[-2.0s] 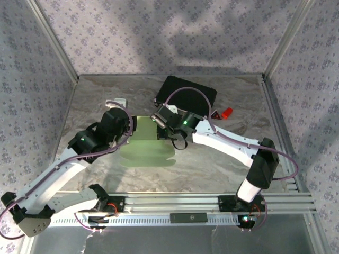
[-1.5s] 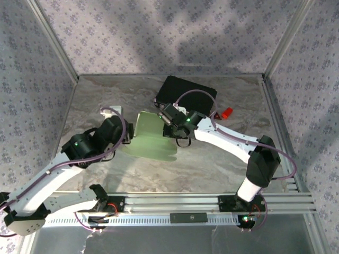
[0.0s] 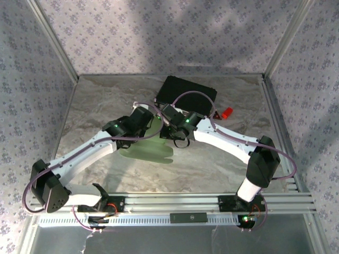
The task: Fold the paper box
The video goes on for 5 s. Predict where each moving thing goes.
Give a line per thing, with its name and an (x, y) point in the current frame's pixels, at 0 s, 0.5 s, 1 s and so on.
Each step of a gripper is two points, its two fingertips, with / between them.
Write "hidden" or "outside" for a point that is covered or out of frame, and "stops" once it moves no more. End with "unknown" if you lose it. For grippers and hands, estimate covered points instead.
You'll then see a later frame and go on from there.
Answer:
light green paper box: (148, 140) (152, 138) (156, 137) (162, 138) (166, 140) (164, 143) (161, 146) (157, 147) (156, 152) (157, 152) (158, 149)
robot's left gripper: (134, 122)/(135, 122) (132, 121)/(138, 123) (115, 118)/(130, 116) (136, 137)/(151, 133) (139, 138)/(149, 135) (147, 136)/(147, 136) (146, 134)/(147, 134) (147, 130)/(148, 130) (150, 133)/(150, 133) (156, 132)/(156, 132) (159, 131)/(159, 131)
robot's right gripper: (166, 133)/(167, 134) (167, 134)/(168, 134) (173, 136)/(173, 136) (175, 147)/(176, 147) (175, 150)/(175, 151) (174, 152)/(175, 153) (169, 146)/(178, 158) (186, 125)/(196, 135) (182, 131)/(191, 129) (181, 133)/(191, 130) (179, 134)/(185, 128)

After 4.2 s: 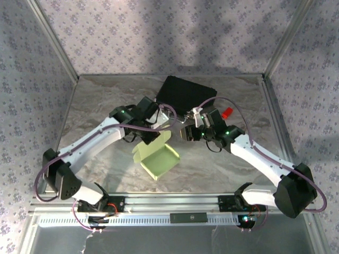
light green paper box: (156, 155) (158, 150) (157, 149) (156, 148) (156, 146) (159, 143) (160, 141) (160, 140) (160, 140) (160, 139) (161, 136)
robot's left gripper: (153, 135)/(153, 136) (159, 128)/(159, 129) (158, 130)/(158, 131) (158, 130)/(158, 131) (158, 129)/(158, 129) (150, 121)/(154, 130) (135, 122)/(145, 136) (135, 120)/(141, 127) (140, 126)/(144, 131) (141, 129)/(142, 131) (144, 131)/(144, 131)
robot's right gripper: (182, 132)/(192, 129) (181, 134)/(190, 130) (177, 135)/(182, 129) (172, 135)/(176, 131) (172, 134)/(173, 133) (176, 133)/(176, 133) (177, 132)/(177, 132) (177, 132)/(177, 131) (177, 131)/(177, 131) (177, 131)/(177, 131) (177, 128)/(177, 127)

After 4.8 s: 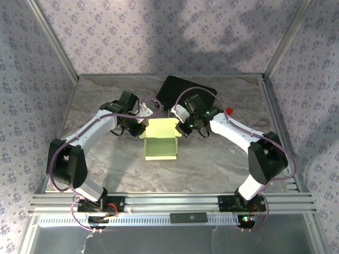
light green paper box: (160, 138) (161, 132) (161, 129) (159, 133) (159, 137) (159, 140) (161, 142) (165, 144) (166, 144) (166, 139) (166, 134)
robot's left gripper: (142, 131)/(143, 131) (143, 125)/(144, 126) (144, 123)/(144, 123) (144, 129)/(145, 129) (144, 134)/(145, 134) (144, 139)/(145, 139) (146, 142)/(147, 142) (147, 143)/(148, 143) (148, 145)/(152, 145) (148, 147)/(154, 147) (137, 140)/(148, 139)
robot's right gripper: (177, 129)/(177, 129) (175, 125)/(175, 125) (172, 118)/(172, 118) (171, 122)/(172, 122) (171, 128)/(172, 128) (172, 135)/(173, 134) (168, 145)/(176, 142) (174, 151)/(183, 149) (171, 121)/(175, 122) (170, 132)/(173, 133) (174, 122)/(183, 123)

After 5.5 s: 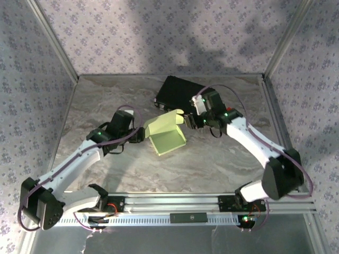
light green paper box: (166, 132) (166, 132) (165, 133) (163, 134) (160, 134) (160, 137) (158, 140) (157, 141) stops
robot's left gripper: (126, 132)/(141, 133) (140, 135)/(150, 137) (142, 136)/(146, 137) (144, 133)/(144, 133) (143, 133)/(144, 133) (144, 138)/(144, 138) (144, 141)/(144, 141) stops
robot's right gripper: (188, 121)/(196, 117) (180, 121)/(186, 117) (179, 120)/(181, 119) (177, 122)/(177, 122) (173, 125)/(174, 125) (172, 130)/(172, 130) (171, 133)/(172, 133) (172, 134)/(172, 134) (171, 133)/(171, 133) (169, 131)/(169, 131) (169, 138)/(169, 138)

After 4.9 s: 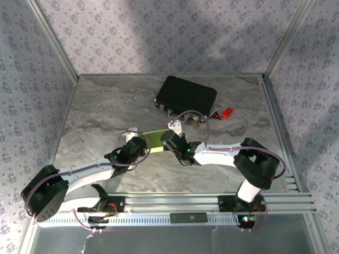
light green paper box: (155, 141) (158, 140) (159, 139) (157, 138) (157, 138) (156, 139) (156, 141) (157, 144) (158, 147) stops
robot's left gripper: (142, 143)/(142, 143) (143, 146)/(143, 146) (144, 147)/(145, 147) (144, 147)/(144, 147) (144, 147)/(144, 147) (139, 148)/(149, 147) (141, 151)/(151, 149) (138, 150)/(146, 148) (141, 148)/(149, 145) (138, 150)/(146, 147) (137, 150)/(144, 147)
robot's right gripper: (169, 136)/(169, 136) (169, 146)/(173, 145) (169, 153)/(178, 151) (179, 144)/(186, 144) (163, 115)/(166, 116) (157, 126)/(159, 126) (156, 126)/(157, 127) (156, 131)/(157, 132) (159, 139)/(161, 139) (159, 140)/(161, 141) (161, 131)/(168, 132)

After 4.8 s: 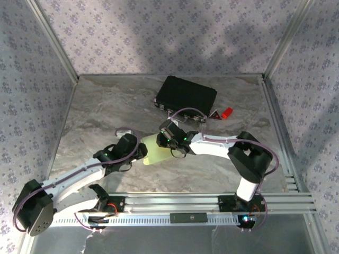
light green paper box: (159, 147) (160, 147) (160, 147) (157, 147) (153, 147) (150, 146) (148, 146) (150, 140) (151, 134) stops
robot's left gripper: (137, 152)/(144, 149) (142, 149)/(147, 148) (143, 148)/(146, 147) (141, 148)/(143, 147) (136, 149)/(137, 148) (135, 148)/(136, 148) (131, 148)/(133, 147) (120, 149)/(130, 142) (128, 146)/(134, 134) (135, 141)/(138, 130) (138, 139)/(139, 133)
robot's right gripper: (159, 139)/(163, 140) (176, 125)/(183, 127) (171, 138)/(179, 141) (166, 137)/(172, 142) (165, 143)/(171, 147) (161, 142)/(167, 148) (159, 141)/(163, 145) (162, 137)/(165, 142) (164, 133)/(167, 139) stops

